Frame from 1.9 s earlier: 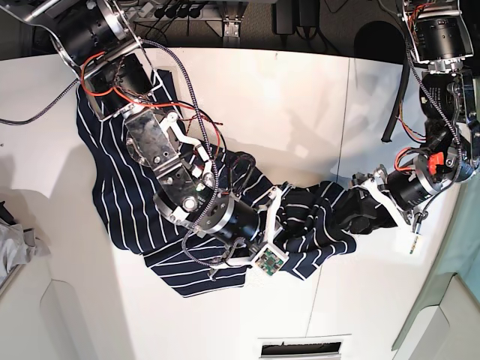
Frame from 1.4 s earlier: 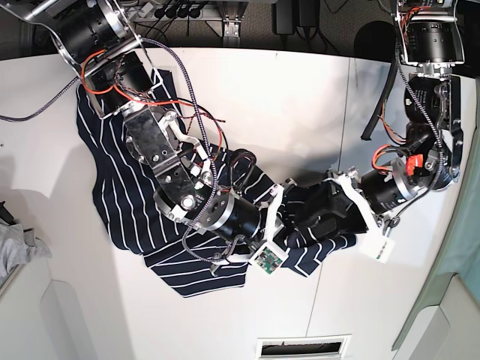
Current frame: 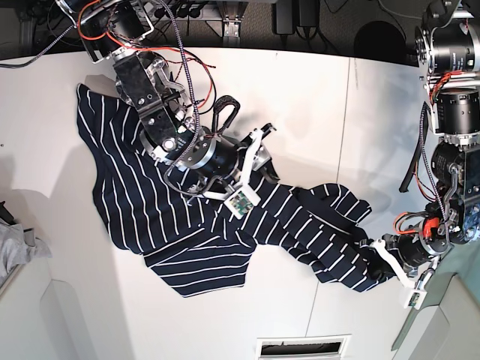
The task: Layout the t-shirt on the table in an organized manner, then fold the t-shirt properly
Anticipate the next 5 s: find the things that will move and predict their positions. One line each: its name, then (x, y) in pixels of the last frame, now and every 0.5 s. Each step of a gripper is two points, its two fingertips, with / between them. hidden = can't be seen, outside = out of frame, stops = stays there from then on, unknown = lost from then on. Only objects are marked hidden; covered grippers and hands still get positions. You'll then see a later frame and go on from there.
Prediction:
navy striped t-shirt: (204, 208) (206, 208) (208, 208) (208, 208) (208, 208) (211, 201) (223, 201) (233, 199) stops
robot's left gripper: (365, 281)/(363, 281) (336, 297)/(335, 297) (370, 262)/(353, 257) (357, 224)/(338, 219) (343, 231)/(333, 228) (379, 234)/(378, 234) (402, 239)/(401, 238) (405, 228)/(388, 217) (395, 193)/(379, 185) (398, 169)/(383, 165) (393, 160)/(373, 152)
robot's right gripper: (274, 190)/(254, 206) (244, 189)/(222, 201) (209, 173)/(186, 181) (207, 136)/(184, 142) (207, 120)/(185, 125) (148, 127)/(147, 127) (94, 171)/(84, 173) (133, 192)/(111, 195) (72, 176)/(53, 174) (92, 106)/(73, 105) (131, 104)/(111, 107)

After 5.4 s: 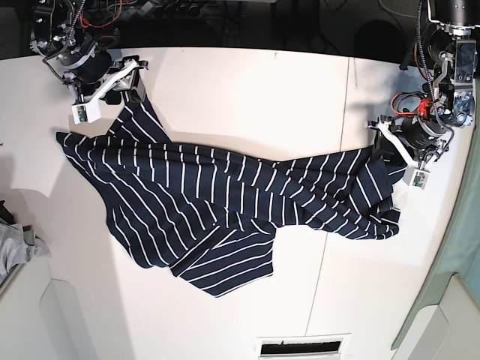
navy striped t-shirt: (229, 198) (233, 198) (259, 195) (242, 189) (232, 212) (221, 231) (219, 230) (220, 230) (221, 230) (230, 210) (243, 184)
robot's left gripper: (386, 170)/(364, 164) (410, 202)/(408, 201) (478, 257)/(478, 257) (427, 226)/(426, 225) (447, 282)/(446, 283) (384, 265)/(383, 265) (363, 244)/(347, 237) (365, 194)/(349, 189) (332, 203)/(313, 200) (342, 194)/(341, 193) (349, 235)/(348, 234)
robot's right gripper: (141, 106)/(121, 107) (124, 102)/(123, 102) (26, 135)/(25, 135) (43, 132)/(42, 132) (23, 269)/(22, 269) (39, 290)/(20, 286) (51, 202)/(36, 195) (91, 183)/(76, 175) (107, 208)/(95, 201) (84, 189)/(83, 189) (46, 228)/(45, 228)

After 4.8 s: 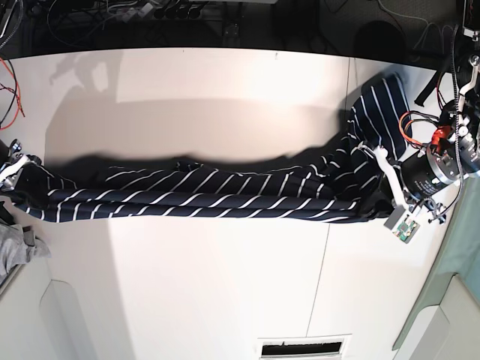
navy striped t-shirt: (244, 180) (241, 191) (245, 196) (245, 197) (244, 201) (240, 207) (233, 205) (221, 192) (212, 181) (207, 175) (199, 171)
robot's left gripper: (359, 214)/(357, 212) (338, 230)/(337, 230) (353, 230)/(341, 224) (374, 206)/(362, 202) (393, 172)/(381, 169) (389, 167)/(377, 164) (392, 150)/(382, 149) (398, 165)/(388, 165) (388, 167)/(377, 166) (382, 169)/(371, 167) (389, 149)/(379, 146)
robot's right gripper: (43, 207)/(42, 207) (79, 232)/(66, 229) (99, 219)/(81, 219) (202, 179)/(180, 185) (208, 211)/(206, 212) (196, 259)/(195, 260) (170, 239)/(169, 240) (123, 202)/(122, 203) (112, 151)/(111, 152) (98, 137)/(79, 138) (57, 149)/(35, 144)

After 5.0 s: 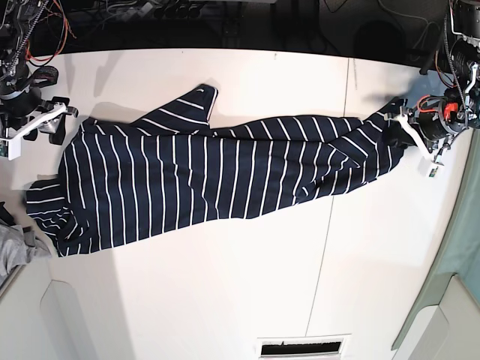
navy striped t-shirt: (199, 171) (199, 171) (199, 171) (198, 171) (197, 171) (197, 170) (197, 169) (182, 143) (226, 121) (231, 148) (219, 184)
robot's left gripper: (389, 149)/(379, 146) (374, 142)/(363, 136) (370, 140)/(364, 137) (365, 167)/(364, 166) (378, 164)/(376, 163) (379, 160)/(377, 159) (381, 153)/(379, 152) (373, 139)/(372, 138) (435, 166)/(433, 165) (434, 215)/(433, 214) (404, 245)/(403, 245)
robot's right gripper: (57, 149)/(35, 144) (76, 128)/(57, 123) (100, 139)/(85, 135) (66, 148)/(66, 148) (28, 119)/(28, 119) (92, 152)/(73, 148) (95, 158)/(94, 158) (68, 117)/(67, 117) (15, 110)/(14, 110) (1, 215)/(0, 215) (70, 329)/(69, 329)

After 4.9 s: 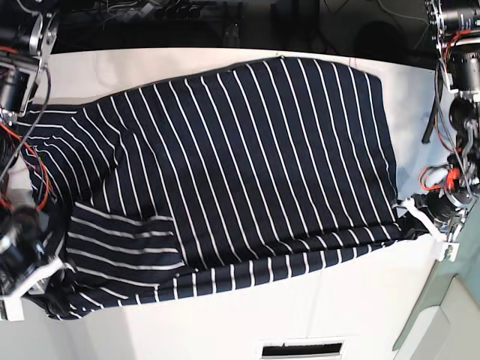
navy striped t-shirt: (219, 183) (217, 191) (217, 191) (217, 191) (217, 191) (217, 191) (215, 187) (213, 180) (211, 171) (214, 170) (216, 169)
robot's left gripper: (402, 240)/(400, 240) (393, 222)/(380, 222) (400, 166)/(387, 163) (402, 120)/(389, 120) (402, 117)/(389, 119) (374, 117)/(362, 116) (353, 105)/(351, 105) (414, 145)/(413, 144) (391, 135)/(390, 135) (394, 134)/(393, 134) (407, 142)/(398, 140)
robot's right gripper: (60, 315)/(59, 315) (101, 304)/(74, 302) (58, 221)/(39, 210) (40, 147)/(21, 140) (59, 144)/(37, 140) (59, 142)/(37, 138) (52, 139)/(45, 138) outside (26, 169)/(25, 169) (57, 156)/(56, 156) (28, 182)/(19, 181)

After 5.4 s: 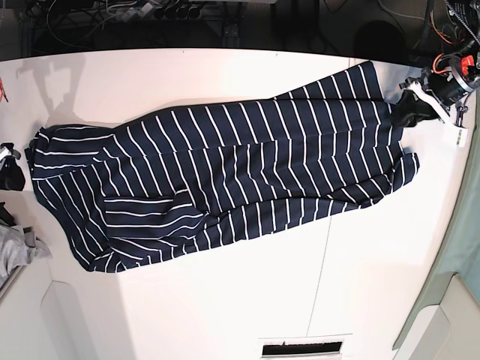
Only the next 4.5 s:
robot's left gripper: (398, 130)/(389, 129) (374, 103)/(366, 102) (355, 87)/(347, 86) (368, 86)/(360, 84) (387, 86)/(379, 84) (380, 82)/(372, 80) (379, 108)/(371, 104) (378, 114)/(370, 110) (357, 105)/(349, 101) (328, 91)/(321, 85)
robot's right gripper: (22, 195)/(12, 194) (84, 221)/(84, 221) (114, 190)/(114, 190) (107, 183)/(107, 183) (91, 188)/(90, 188) (74, 226)/(74, 226) (10, 217)/(10, 216) (12, 138)/(12, 138) (26, 105)/(20, 104) (56, 101)/(46, 98)

